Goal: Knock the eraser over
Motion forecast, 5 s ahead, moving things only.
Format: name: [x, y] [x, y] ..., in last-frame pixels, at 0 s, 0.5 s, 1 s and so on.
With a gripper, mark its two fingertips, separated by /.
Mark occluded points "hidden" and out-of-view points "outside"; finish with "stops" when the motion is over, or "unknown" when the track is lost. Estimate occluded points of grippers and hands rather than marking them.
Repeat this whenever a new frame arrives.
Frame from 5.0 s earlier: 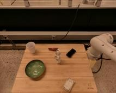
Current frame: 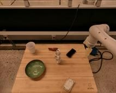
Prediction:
robot's right gripper: [86, 56]/[83, 45] [85, 56]/[83, 45] [85, 56]/[82, 45] [84, 56]/[82, 47] [82, 55]/[81, 49] [80, 52]/[80, 51] [76, 52]/[76, 51] [74, 52]/[74, 51] [73, 52]/[73, 51] stops

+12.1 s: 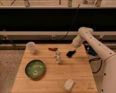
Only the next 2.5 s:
white patterned bottle: [58, 57] [58, 57] [58, 57] [56, 58] [52, 59] [52, 52]
robot's right gripper: [71, 52]/[70, 51] [66, 53]/[66, 52] [63, 53]/[62, 53] [59, 54]/[58, 54] [55, 56]/[55, 55] [54, 57]/[53, 56]

